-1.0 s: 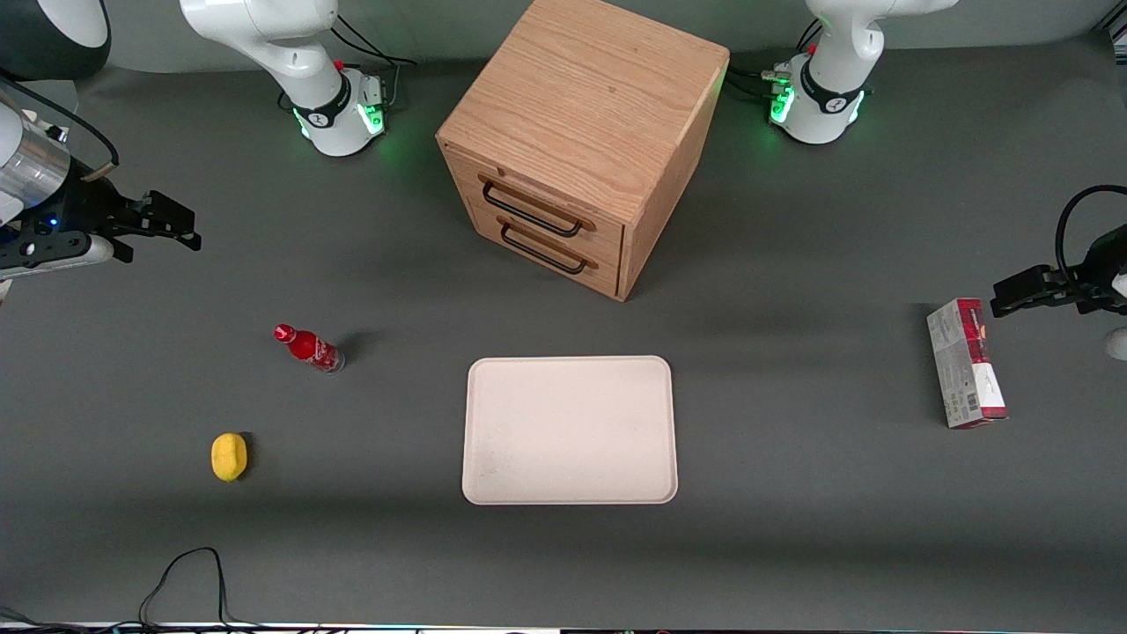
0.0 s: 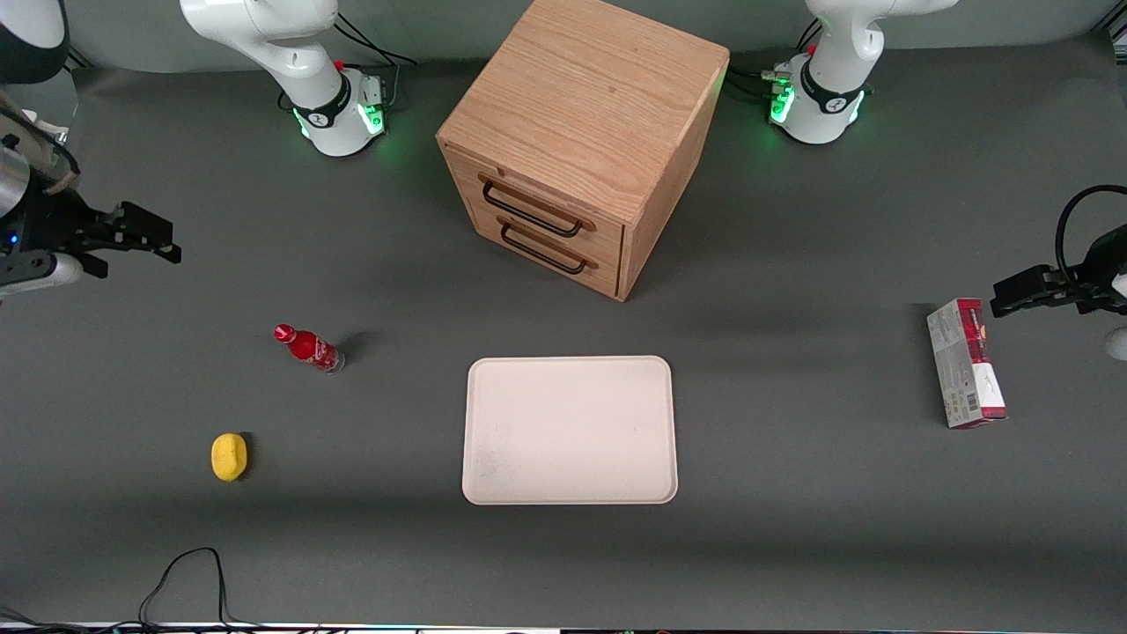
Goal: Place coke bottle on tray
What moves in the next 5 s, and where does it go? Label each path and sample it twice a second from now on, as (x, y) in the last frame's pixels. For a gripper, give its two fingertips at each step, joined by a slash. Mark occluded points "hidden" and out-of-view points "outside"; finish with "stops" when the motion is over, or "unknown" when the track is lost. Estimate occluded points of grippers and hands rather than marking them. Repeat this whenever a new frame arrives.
red coke bottle: (310, 349) (310, 349) (310, 349) (310, 349) (310, 349) (308, 347) (301, 344) (265, 322) (233, 309) (327, 369) (392, 406)
gripper: (111, 272)/(178, 258) (144, 329)/(209, 315) (190, 332)/(249, 320) (249, 329)/(299, 318) (259, 334)/(308, 324) (268, 335)/(306, 327) (280, 338)/(297, 335) (229, 312)/(247, 308) (173, 293)/(194, 288) (290, 361)/(310, 361) (409, 419)/(428, 421)

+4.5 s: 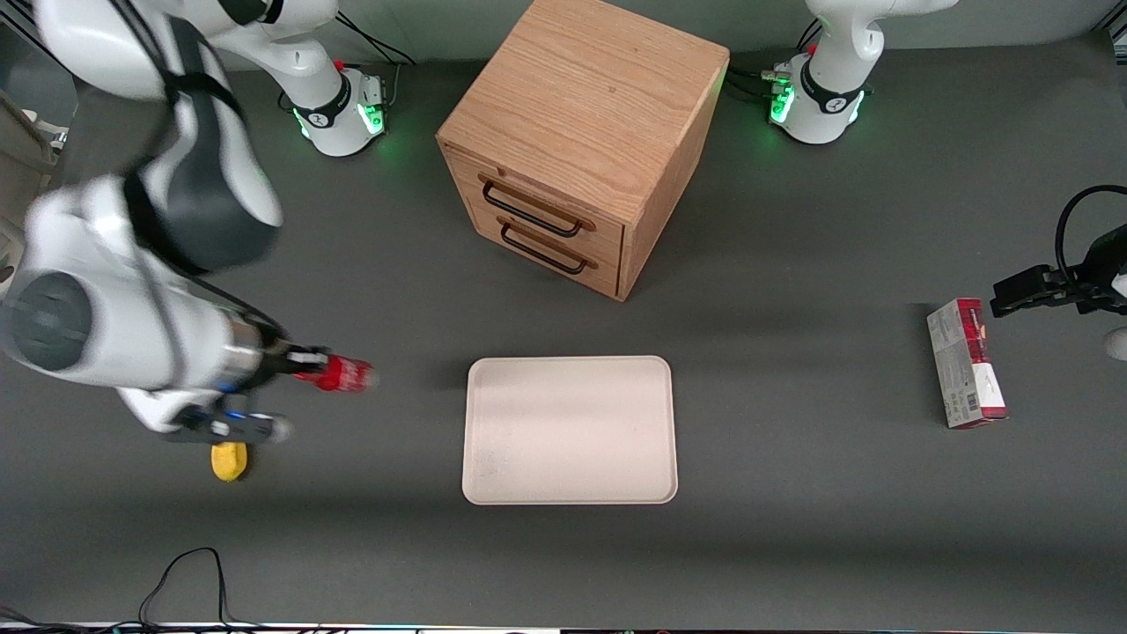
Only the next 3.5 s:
red coke bottle: (335, 373) (396, 408) (458, 444) (479, 457) stops
gripper: (303, 366)/(324, 366) (414, 422)/(432, 423) (452, 437)/(470, 440) (458, 441)/(476, 443) (451, 442)/(485, 447) (402, 414)/(459, 418) (234, 324)/(293, 318) (204, 250)/(262, 242)

